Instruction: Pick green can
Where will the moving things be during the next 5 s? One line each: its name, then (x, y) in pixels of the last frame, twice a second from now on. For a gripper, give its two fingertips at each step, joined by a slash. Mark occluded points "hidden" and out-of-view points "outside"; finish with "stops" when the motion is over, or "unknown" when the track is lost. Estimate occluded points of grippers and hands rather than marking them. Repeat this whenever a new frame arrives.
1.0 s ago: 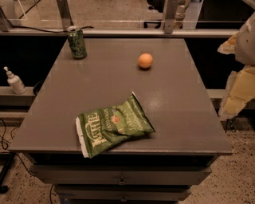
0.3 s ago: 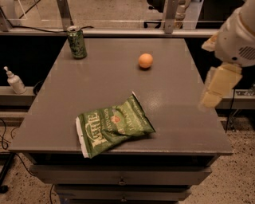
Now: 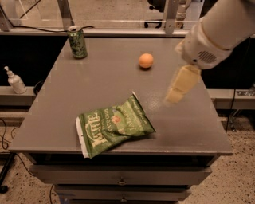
robot gripper: (168, 103)/(176, 49) (142, 96)/(158, 47) (132, 94)/(151, 47) (126, 90)/(146, 46) (107, 78)/(129, 42) (94, 68)/(116, 39) (82, 61)/(102, 35) (73, 56)/(93, 34) (65, 53)/(82, 31) (68, 48)/(81, 33) (71, 44)/(79, 35)

